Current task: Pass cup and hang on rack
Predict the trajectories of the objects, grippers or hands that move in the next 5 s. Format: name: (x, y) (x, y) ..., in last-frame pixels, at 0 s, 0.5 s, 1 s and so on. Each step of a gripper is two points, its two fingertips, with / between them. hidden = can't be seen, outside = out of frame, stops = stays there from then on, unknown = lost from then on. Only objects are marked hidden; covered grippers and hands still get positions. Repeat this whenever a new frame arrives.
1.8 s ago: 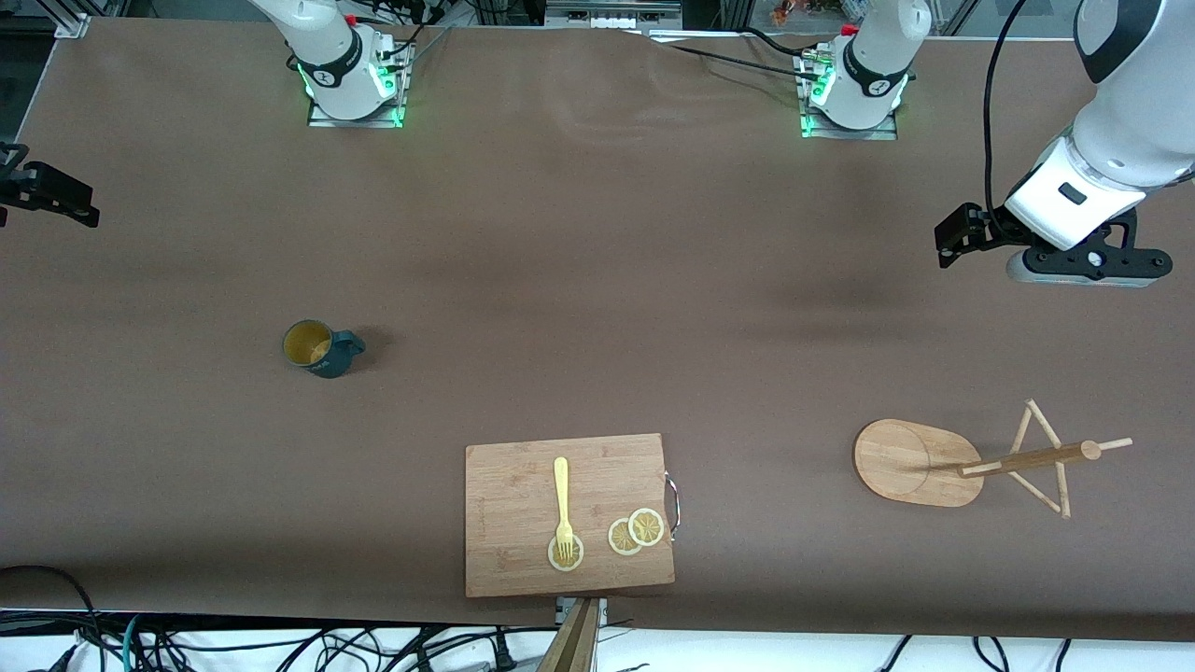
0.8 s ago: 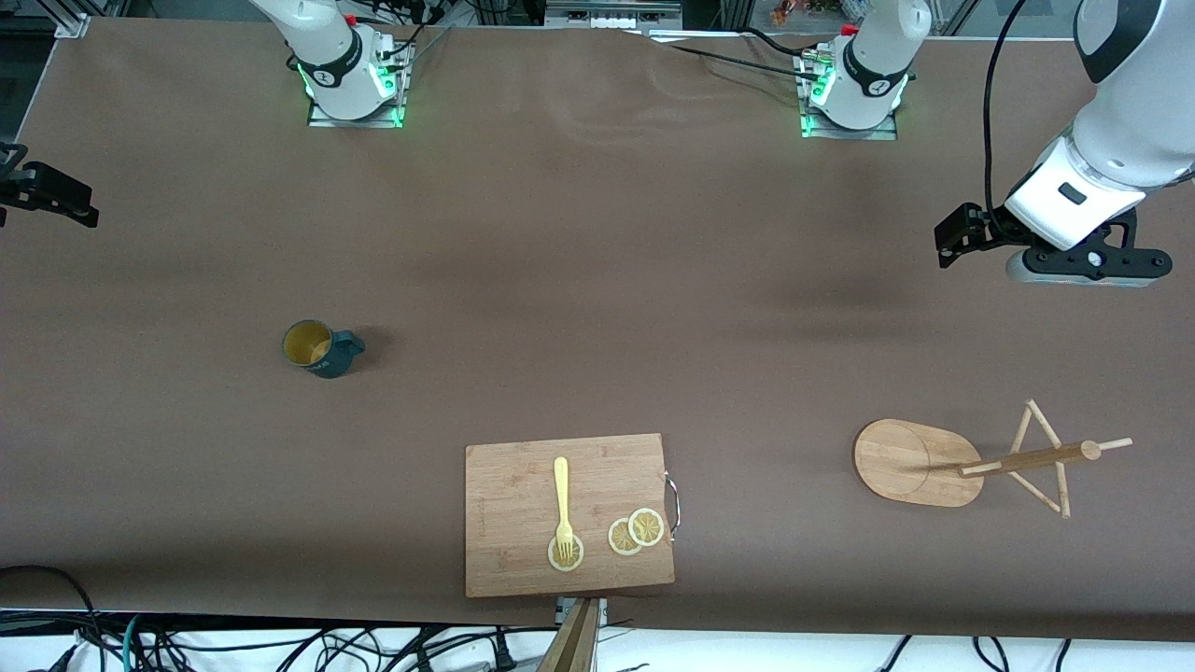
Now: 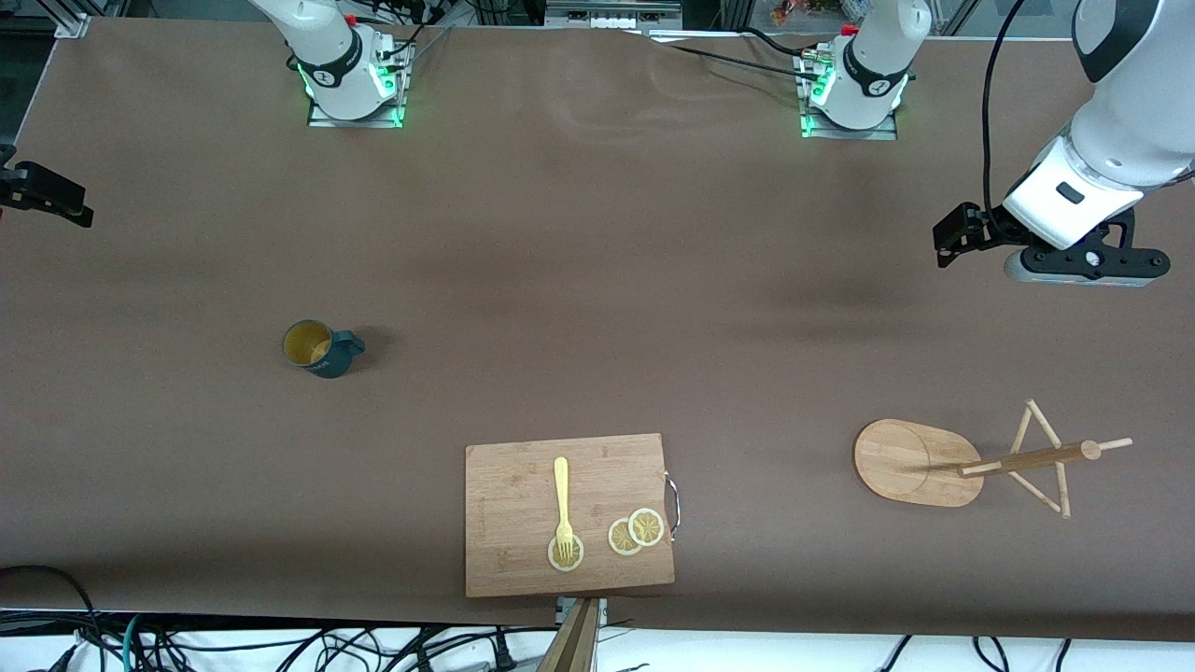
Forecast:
teal cup with yellow interior: (321, 349) (321, 349) (321, 349) (321, 349) (321, 349) (321, 349) (321, 349) (321, 349) (321, 349) (321, 349) (360, 360)
robot's right gripper: (1, 217)/(86, 219) (1, 217)/(86, 219) (12, 226)/(95, 228) (33, 248)/(112, 249) (101, 290)/(168, 289) (177, 336)/(234, 338) (232, 352)/(284, 355) (249, 349)/(299, 353) (258, 350)/(307, 351) (281, 352)/(299, 352) (304, 362)/(306, 362)

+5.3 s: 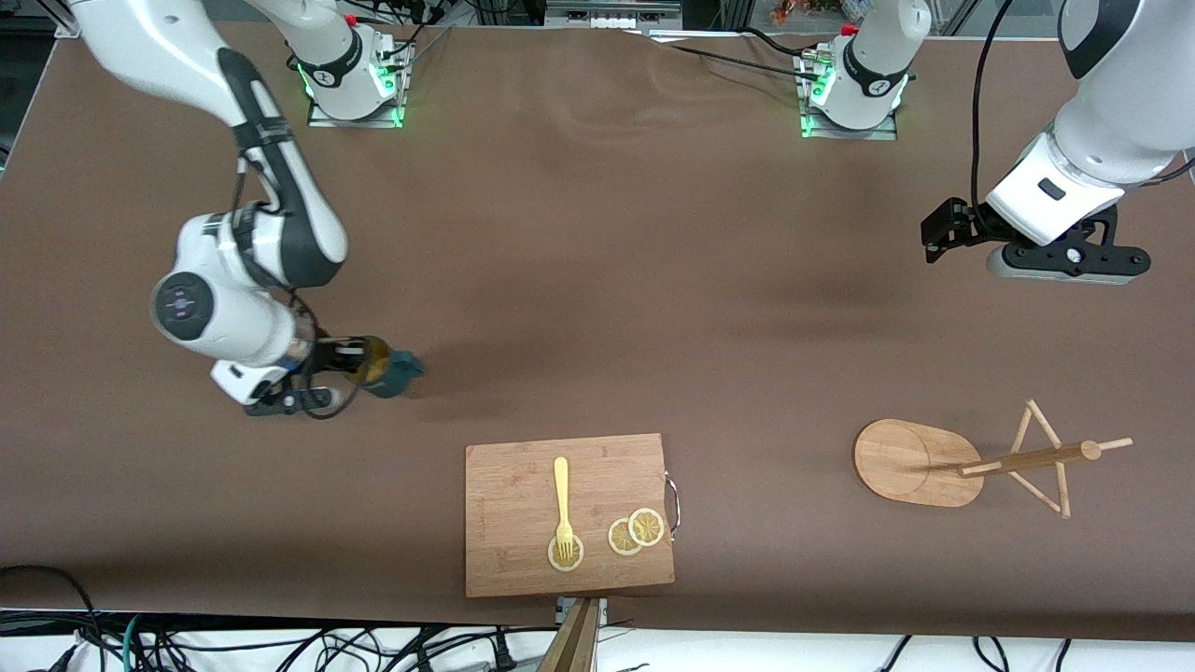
teal cup with yellow interior: (385, 368) (518, 353) (617, 331) (642, 317) (664, 302) (672, 297) stops
robot's left gripper: (931, 255)/(1006, 261) (932, 255)/(1006, 261) (932, 255)/(1006, 261) (932, 255)/(1006, 261) (932, 255)/(1007, 261) (932, 256)/(1007, 261) (932, 256)/(1007, 261) (926, 254)/(1001, 260) (921, 261)/(994, 267) (869, 264)/(936, 275) (820, 256)/(871, 289)
robot's right gripper: (348, 368)/(350, 368) (484, 353)/(487, 353) (585, 327)/(587, 327) (627, 298)/(629, 298) (645, 290)/(647, 290) (631, 287)/(666, 291) (595, 294)/(648, 295) (518, 320)/(575, 314) (433, 343)/(494, 333) (298, 345)/(364, 336) (161, 321)/(232, 323)

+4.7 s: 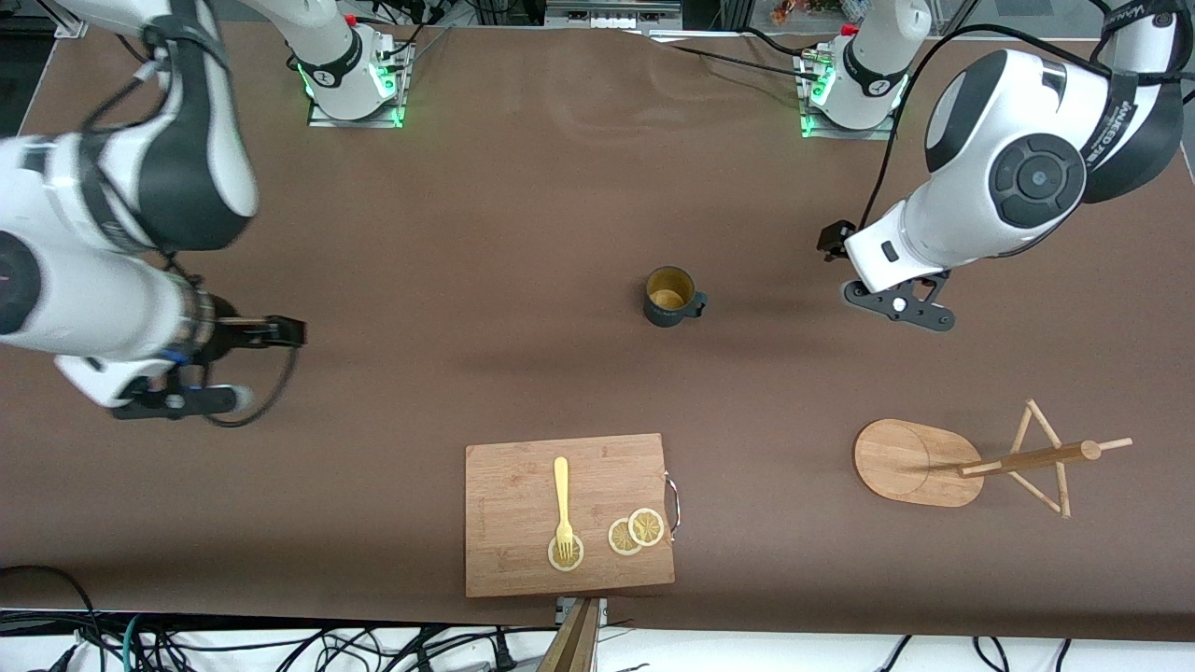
teal cup with yellow interior: (672, 297) (672, 297) (672, 297) (672, 297) (672, 297) (671, 295) (677, 289) (747, 298) (864, 296) (950, 313) (1002, 356)
robot's left gripper: (833, 254)/(894, 274) (799, 276)/(839, 319) (763, 286)/(779, 336) (725, 284)/(731, 334) (703, 283)/(706, 330) (690, 293)/(691, 315) (688, 287)/(688, 298) (766, 292)/(765, 304) (892, 284)/(888, 295) (971, 286)/(962, 293) (1025, 334)/(1012, 338)
robot's right gripper: (228, 343)/(297, 340) (93, 293)/(166, 297) outside/(60, 244) outside/(62, 237) (11, 240)/(96, 237) stops

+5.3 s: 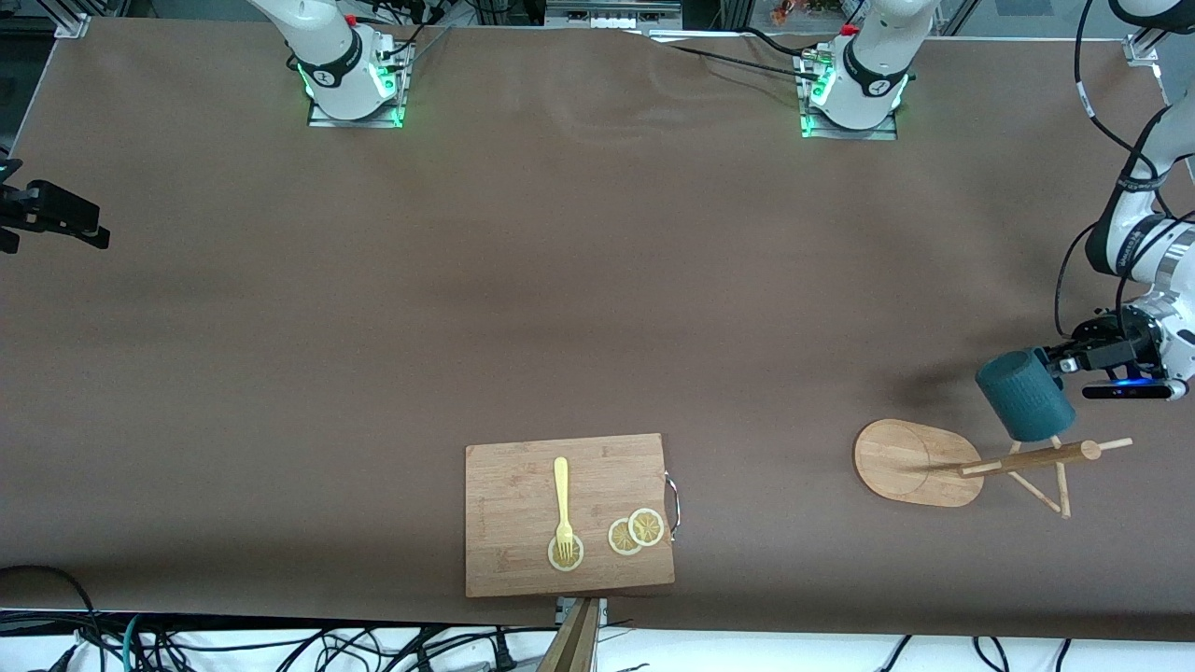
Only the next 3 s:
teal cup with yellow interior: (1025, 394) (1021, 419) stops
robot's left gripper: (1045, 371)/(1032, 372) (1042, 398)/(1028, 397) (1066, 391)/(1019, 388) (1063, 349)/(1042, 348) (1010, 314)/(1044, 323) (891, 307)/(955, 319) (898, 312)/(971, 317)

